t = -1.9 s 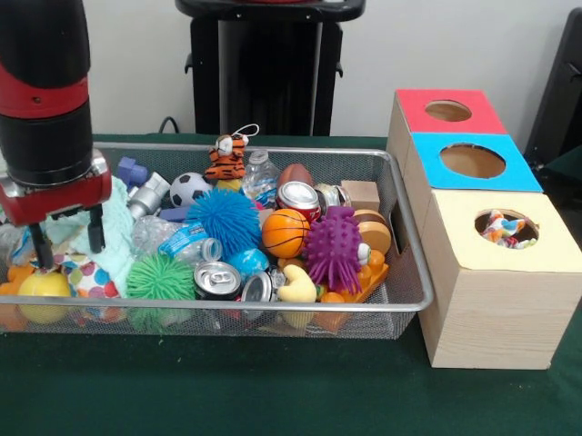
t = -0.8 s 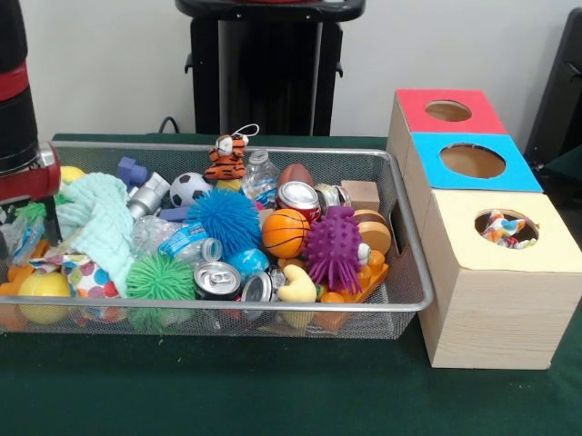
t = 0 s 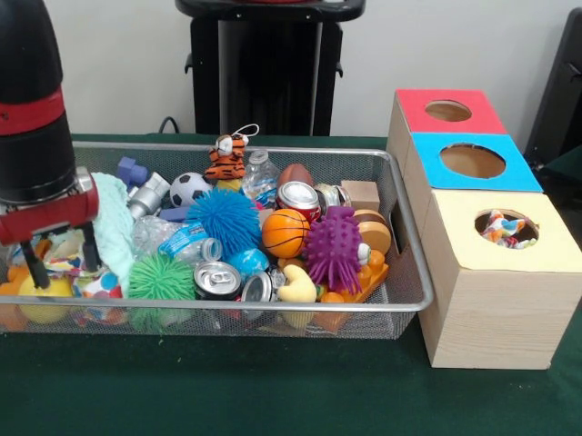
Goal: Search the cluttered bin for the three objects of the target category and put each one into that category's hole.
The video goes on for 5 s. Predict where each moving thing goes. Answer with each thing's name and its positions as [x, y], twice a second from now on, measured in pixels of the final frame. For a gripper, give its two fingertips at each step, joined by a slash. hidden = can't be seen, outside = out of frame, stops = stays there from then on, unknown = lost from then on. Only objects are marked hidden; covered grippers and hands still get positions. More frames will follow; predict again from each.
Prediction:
colorful polka-dot cloth: [89, 285] [94, 292] [93, 294] [90, 296] [90, 299] [91, 301] [97, 285] [90, 266] [90, 226] [142, 202] [229, 200]
gripper: [82, 277]/[44, 290] [103, 297]/[66, 311] [97, 299]/[61, 313] [97, 300]/[60, 314] [81, 320]/[81, 320] [82, 319]/[82, 319] [83, 292]/[83, 292] [72, 256]/[72, 256] [83, 217]/[83, 217] [143, 194]/[143, 194] [241, 195]/[241, 195]

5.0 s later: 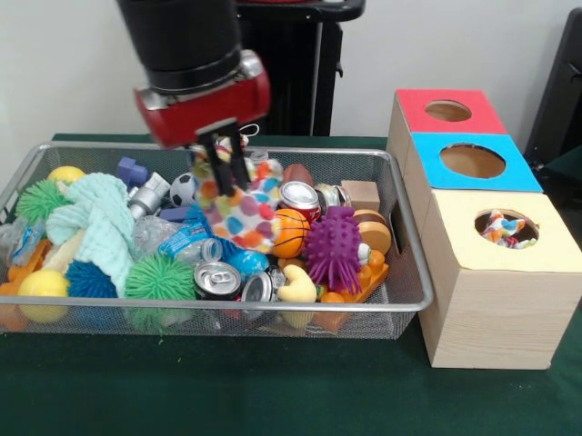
colorful polka-dot cloth: [237, 200] [339, 217] [436, 220] [489, 216] [494, 222] [491, 233] [493, 224] [500, 223] [507, 240] hidden hidden
gripper: [235, 194]/[235, 194] [324, 213]/[324, 213] [431, 216]/[431, 216] [493, 209]/[493, 209] [496, 217]/[496, 217] [489, 231]/[489, 231] [494, 224]/[494, 224] [494, 231]/[494, 231] [494, 269]/[494, 269] [508, 288]/[508, 288] [507, 287]/[507, 287]

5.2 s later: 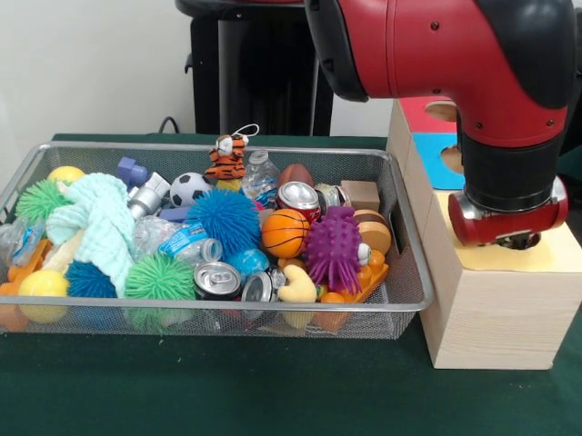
colorful polka-dot cloth: hidden [506, 233] [501, 216] [501, 213] [501, 212] [501, 212] [501, 212] [501, 212] [501, 215] [503, 220] [509, 231]
gripper: [504, 281]/[504, 281] [499, 252]/[496, 253] [524, 225]/[485, 235] [489, 223]/[447, 231] [455, 213]/[433, 217] [456, 190]/[456, 190] [484, 178]/[484, 178] [498, 170]/[498, 170] [487, 186]/[487, 186] [484, 200]/[484, 200] [513, 235]/[513, 235]

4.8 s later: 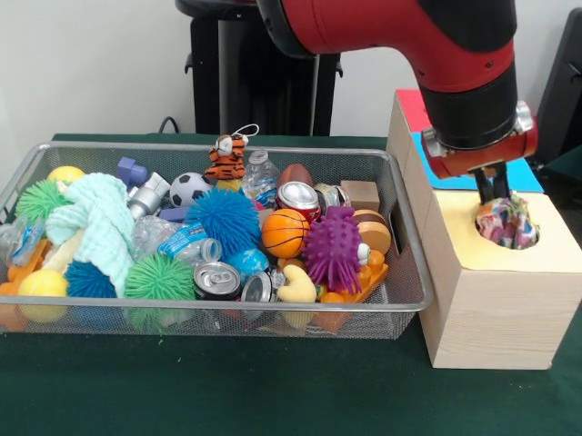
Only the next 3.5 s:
colorful polka-dot cloth: [507, 223] [514, 243] hidden [508, 243] [506, 236] [503, 232] stops
gripper: [494, 207]/[494, 207] [509, 273]/[509, 273] [507, 280]/[507, 280] [491, 263]/[491, 263] [485, 233]/[485, 233] [454, 212]/[454, 212] [387, 184]/[387, 184] [288, 147]/[288, 147]

